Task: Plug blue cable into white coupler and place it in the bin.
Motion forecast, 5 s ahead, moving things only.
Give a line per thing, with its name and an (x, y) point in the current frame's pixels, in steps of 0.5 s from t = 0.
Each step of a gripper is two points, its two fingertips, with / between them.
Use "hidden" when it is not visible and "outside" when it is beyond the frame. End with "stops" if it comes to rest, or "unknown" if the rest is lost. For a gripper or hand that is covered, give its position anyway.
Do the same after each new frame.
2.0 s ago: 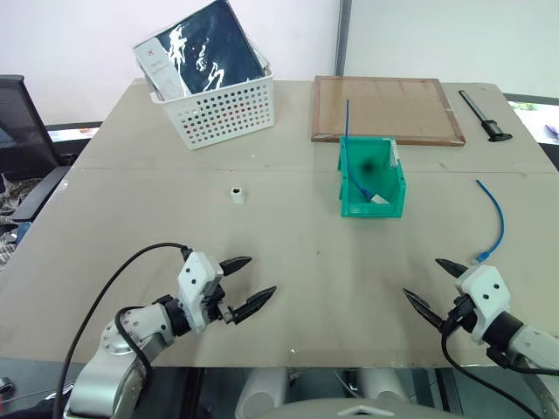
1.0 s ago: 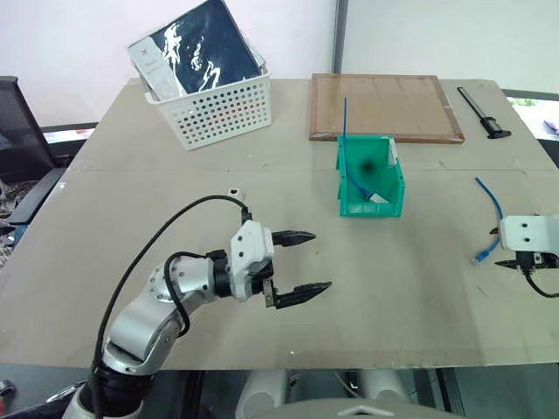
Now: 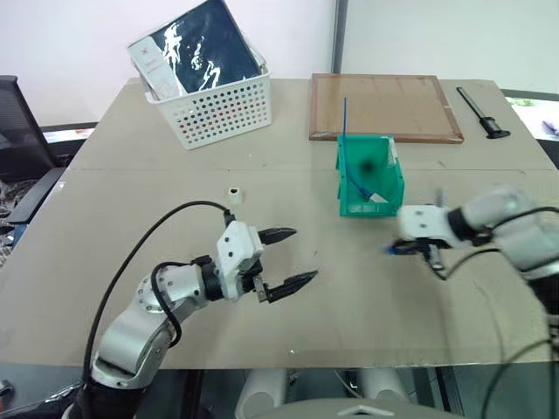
blue cable: (429, 230) (383, 234) (390, 236) (387, 234) (402, 244) (421, 199) (419, 197) (431, 189) (425, 189) (416, 183) (423, 189)
left gripper: (297, 230)/(318, 271) (286, 245)/(302, 284) (321, 226)/(334, 262) (339, 243)/(343, 258) (348, 245)/(352, 254) (355, 213)/(356, 222) (351, 210)/(354, 221) (351, 212)/(355, 222) (321, 194)/(334, 230) (212, 181)/(232, 200) (227, 187)/(241, 204)
right gripper: (390, 246)/(392, 253) (341, 228)/(342, 259) (408, 238)/(392, 273) (438, 266)/(418, 300) (418, 264)/(393, 283) (376, 227)/(358, 230) (359, 213)/(354, 216) (358, 214)/(355, 217) (354, 215)/(350, 217) (347, 213)/(344, 216) (352, 218)/(349, 221)

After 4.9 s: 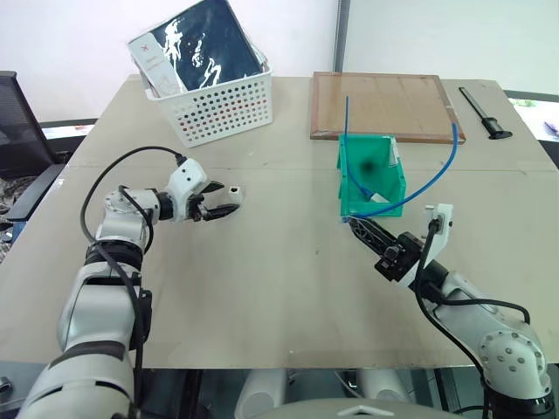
blue cable: (422, 189) (429, 190) (427, 188) (399, 169) (351, 170) (323, 179) (318, 180) (311, 184) (293, 197) (287, 188) (318, 123)
white coupler: (237, 195) (239, 191) (251, 204) (297, 234) (318, 249) (320, 251) (321, 251) (322, 252) (321, 252) (327, 245) (363, 188)
left gripper: (224, 186)/(240, 206) (238, 192)/(244, 198) (250, 205)/(256, 212) (295, 232)/(300, 243) (316, 245)/(318, 257) (319, 247)/(320, 259) (319, 248)/(320, 259) (320, 248)/(322, 260) (319, 248)/(321, 261) (326, 243)/(329, 254) (364, 190)/(368, 198)
right gripper: (351, 217)/(348, 221) (355, 218)/(353, 222) (355, 219)/(352, 224) (342, 225)/(337, 230) (334, 233)/(330, 239) (325, 240)/(322, 248) (324, 238)/(322, 247) (325, 239)/(324, 247) (322, 241)/(321, 250) (349, 207)/(335, 237) (423, 207)/(389, 240)

